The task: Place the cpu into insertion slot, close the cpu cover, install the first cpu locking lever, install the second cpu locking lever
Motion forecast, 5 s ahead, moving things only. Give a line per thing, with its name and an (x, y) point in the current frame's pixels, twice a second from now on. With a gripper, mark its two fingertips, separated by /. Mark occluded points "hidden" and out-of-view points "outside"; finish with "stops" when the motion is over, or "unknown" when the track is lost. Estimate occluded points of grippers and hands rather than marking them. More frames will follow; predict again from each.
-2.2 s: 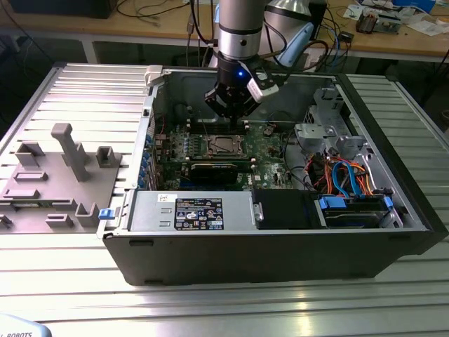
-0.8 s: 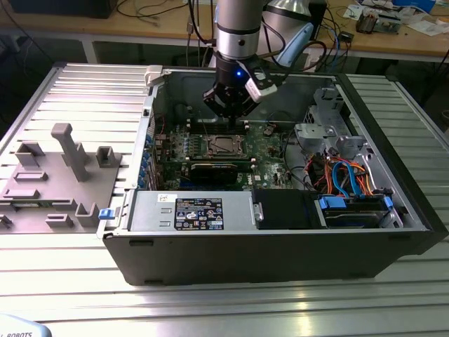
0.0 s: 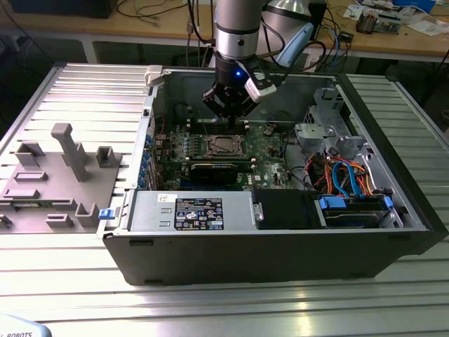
gripper: (231, 129)/(230, 129) (230, 129)/(230, 129) (230, 129)/(230, 129) (230, 129)/(229, 129) (229, 129)/(229, 129) (229, 129)/(228, 129) (227, 128)/(227, 128) (226, 128)/(226, 128) (221, 128)/(221, 128) (215, 127)/(215, 127) (209, 125)/(208, 125)

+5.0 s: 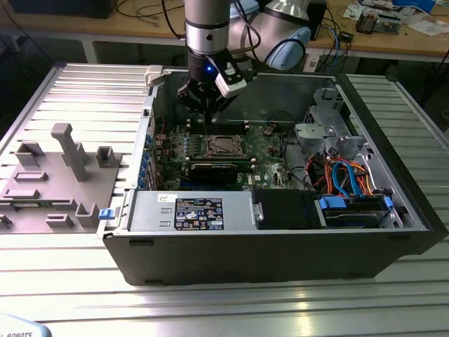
gripper: (209, 125)/(208, 125) (205, 121)/(205, 121) (201, 119)/(200, 119) (196, 118)/(196, 118) (195, 117)/(195, 117) (196, 116)/(196, 116) (198, 116)/(198, 116) stops

